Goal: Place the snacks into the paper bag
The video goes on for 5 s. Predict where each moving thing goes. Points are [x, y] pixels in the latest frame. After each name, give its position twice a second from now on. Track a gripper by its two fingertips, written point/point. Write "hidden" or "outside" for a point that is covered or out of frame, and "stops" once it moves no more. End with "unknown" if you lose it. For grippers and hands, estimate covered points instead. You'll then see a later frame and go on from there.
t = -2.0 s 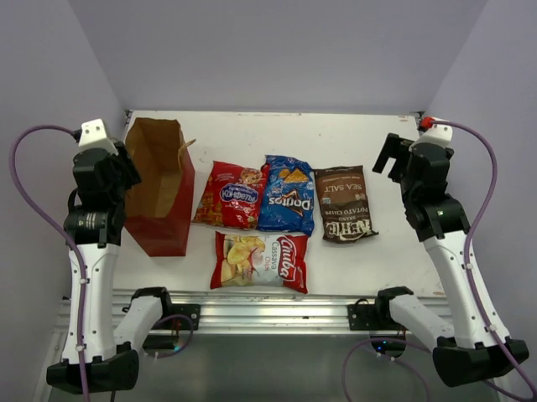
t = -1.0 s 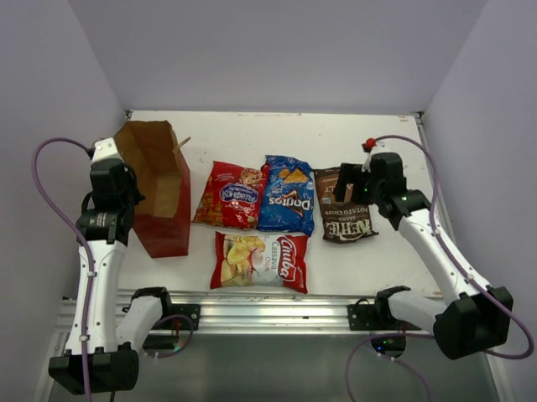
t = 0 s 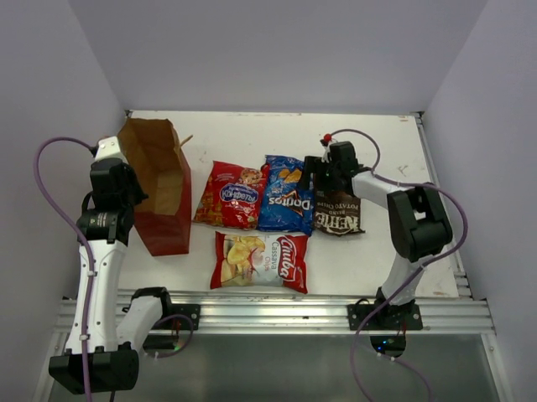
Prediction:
red paper bag: [157, 186] [157, 186] [158, 185] [160, 184] [165, 183] [169, 183] [169, 183] [168, 184] [166, 187] [159, 191] [164, 190]
blue Doritos bag: [286, 195] [286, 191] [281, 186] [284, 177] [218, 128] [165, 118] [154, 133] [146, 143] [136, 142] [151, 170] [165, 184]
robot's left gripper: [133, 186]/[133, 186] [134, 186]/[134, 186] [134, 186]/[134, 186] [136, 186]/[136, 186] [142, 186]/[142, 186] [145, 186]/[145, 186] [146, 187]/[146, 187] [145, 187]/[145, 187] [144, 187]/[144, 187] [144, 192]/[144, 192] [142, 192]/[142, 192]
robot's right gripper: [298, 185]/[319, 187] [291, 176]/[307, 177] [285, 172]/[298, 173] [284, 154]/[285, 154] [241, 60]/[242, 60] [166, 102]/[167, 101] [155, 119]/[156, 118] [140, 130]/[141, 130] [133, 135]/[134, 134] [144, 182]/[145, 181] [142, 172]/[171, 152]

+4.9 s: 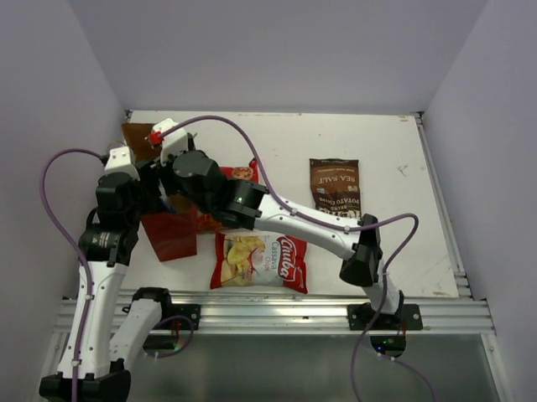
red candy bag: [228, 197] [228, 197] [228, 197] [228, 197] [225, 182] [216, 142] [208, 101] [195, 140] [183, 160] [182, 165] [174, 176]
robot's right gripper: [142, 173]/[170, 155] [222, 150]/[256, 136] [258, 176]/[284, 171] [249, 191]/[270, 190] [240, 189]/[248, 188] [251, 170]/[252, 170] [210, 80]/[210, 80] [182, 125]/[183, 125] [175, 148]/[175, 148] [173, 157]/[173, 157] [168, 171]/[168, 171]

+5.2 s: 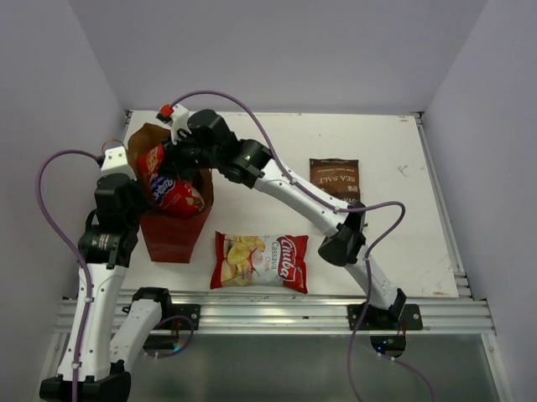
red and white Chuba cassava chips bag: [259, 262] [259, 262] [259, 262] [259, 262] [259, 263] [257, 264] [254, 265] [248, 263] [261, 249] [284, 212] [261, 139]
robot's right gripper: [158, 172]/[159, 171] [143, 179]/[164, 154] [245, 216]/[270, 193] [273, 244]/[298, 226] [277, 259]/[292, 248] [273, 264]/[297, 248] [295, 277]/[320, 265] [280, 282]/[299, 272] [275, 284]/[280, 282] [300, 228]/[300, 227] [245, 150]/[245, 150]

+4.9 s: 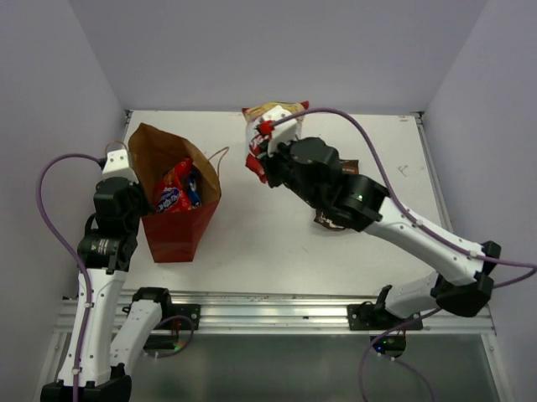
red and white Chuba cassava chips bag: [273, 140] [180, 134] [174, 179] [171, 191] [171, 188] stops
brown Kettle chips bag: [336, 193] [336, 193] [336, 193] [336, 193] [336, 193] [336, 193] [336, 193] [336, 194] [333, 187] [285, 133] [166, 97]
robot's right gripper: [258, 154]/[258, 153] [190, 153]/[191, 153] [190, 207]/[190, 207] [161, 216]/[161, 216] [161, 215]/[170, 183] [296, 108]/[333, 95] [342, 160]/[370, 162] [339, 180]/[363, 183] [346, 181]/[346, 181] [283, 108]/[283, 108] [172, 77]/[173, 76]

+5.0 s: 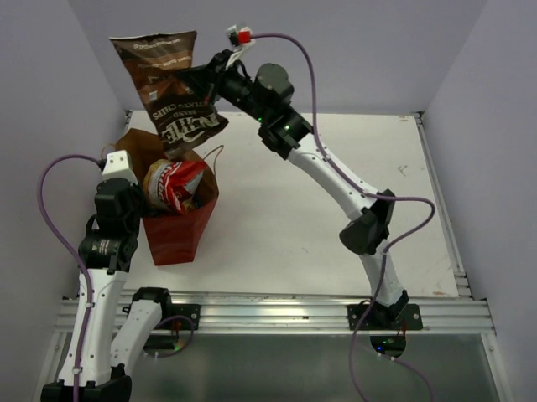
red paper bag: [168, 196] [169, 196] [169, 196] [169, 196] [169, 196] [169, 196] [180, 193] [229, 184] [254, 192] [286, 186] [287, 188]
red and white Chuba cassava chips bag: [174, 187] [176, 190] [180, 192] [181, 191] [183, 189] [183, 189] [194, 184] [237, 173] [265, 189] [290, 177] [291, 178]
brown Kettle chips bag: [169, 93] [142, 139] [146, 159] [158, 166] [159, 168] [160, 167] [172, 158] [210, 144] [251, 156] [273, 137] [278, 141]
robot's left gripper: [138, 193]/[138, 193] [138, 193]/[138, 193] [138, 193]/[138, 193] [138, 193]/[138, 193] [138, 193]/[138, 193] [139, 193]/[139, 193] [155, 188]/[155, 188] [201, 177]/[201, 177] [237, 187]/[237, 187] [261, 178]/[261, 178] [257, 183]/[257, 183]
robot's right gripper: [178, 74]/[178, 73] [147, 135]/[147, 134] [155, 166]/[165, 151] [175, 161]/[192, 135] [213, 190]/[235, 175] [208, 190]/[225, 178] [215, 180]/[215, 180] [257, 166]/[257, 165] [292, 185]/[292, 185] [316, 169]/[316, 169] [323, 174]/[324, 174]

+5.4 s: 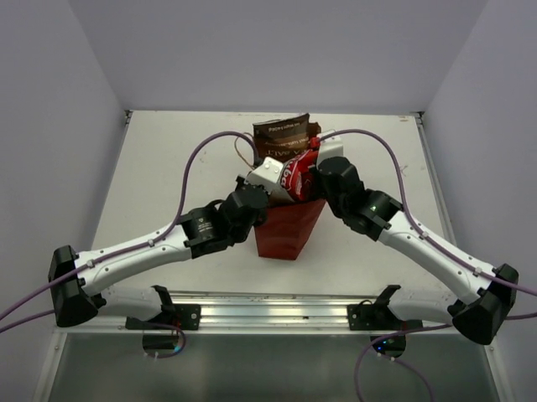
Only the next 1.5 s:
brown Kettle chips bag: [282, 145] [280, 138] [277, 147] [269, 157]
robot's left gripper: [257, 185]/[257, 185] [256, 174]/[256, 174] [252, 186]/[252, 186] [234, 138]/[262, 146]
robot's right gripper: [321, 173]/[321, 173] [317, 161]/[318, 161] [318, 177]/[318, 177] [316, 142]/[350, 134]

